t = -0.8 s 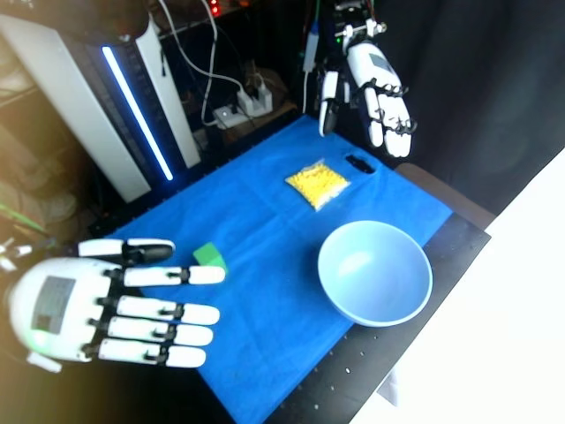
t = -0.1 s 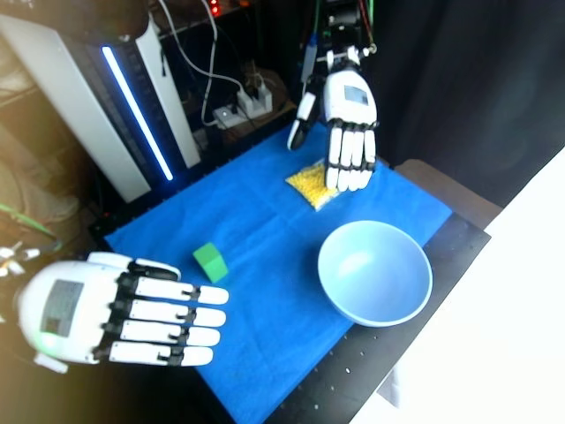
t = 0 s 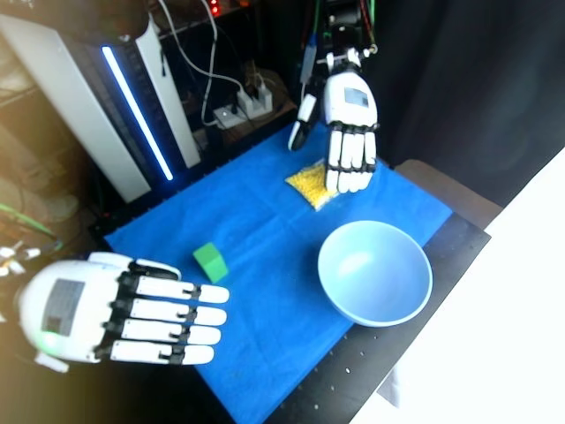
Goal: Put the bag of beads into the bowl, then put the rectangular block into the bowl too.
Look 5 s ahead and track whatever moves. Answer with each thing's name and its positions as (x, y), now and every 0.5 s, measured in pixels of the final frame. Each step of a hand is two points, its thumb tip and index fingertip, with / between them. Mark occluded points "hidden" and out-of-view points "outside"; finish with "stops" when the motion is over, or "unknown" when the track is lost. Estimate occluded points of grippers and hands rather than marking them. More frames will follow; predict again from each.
bag of yellow beads: (318, 185) (318, 185) (324, 175) (331, 165) (365, 180) (388, 237) (365, 279) stops
left robot hand: (180, 276)/(229, 295) (180, 279)/(229, 295) (181, 279)/(230, 295) (183, 279)/(230, 296) (185, 282)/(232, 298) (194, 280)/(242, 295) (197, 278)/(245, 291) (192, 257)/(243, 266) (188, 239)/(243, 249) (191, 237)/(247, 256) (200, 246)/(252, 271)
right robot hand: (292, 149)/(331, 192) (290, 160)/(327, 206) (304, 159)/(327, 193) (318, 159)/(328, 180) (358, 168)/(377, 198) (378, 227)/(402, 254) (362, 232)/(461, 295) (333, 175)/(396, 214) (313, 141)/(362, 165) (304, 135)/(358, 156) (300, 136)/(355, 156)

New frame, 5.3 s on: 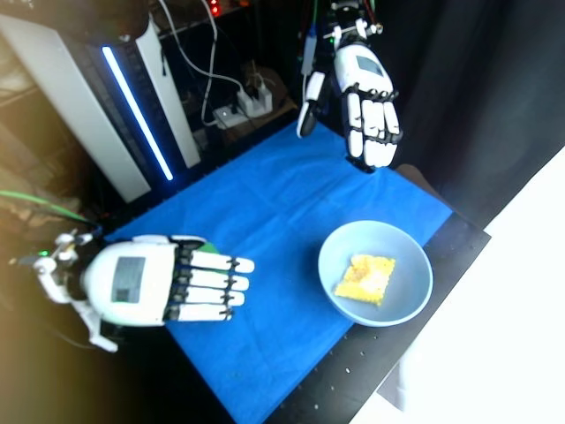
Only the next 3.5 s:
green rectangular block: (210, 262) (210, 262) hidden (241, 232) (285, 221) hidden hidden (358, 298)
left robot hand: (206, 243)/(253, 266) (204, 248)/(250, 265) (203, 253)/(237, 266) (226, 223)/(260, 218) (305, 221)/(346, 208) (373, 245)/(422, 236) (386, 237)/(457, 226) (253, 207)/(312, 196)
right robot hand: (300, 137)/(355, 156) (302, 137)/(356, 156) (302, 138)/(356, 157) (300, 140)/(353, 160) (301, 141)/(355, 163) (302, 145)/(357, 169) (303, 147)/(360, 171) (297, 132)/(355, 147)

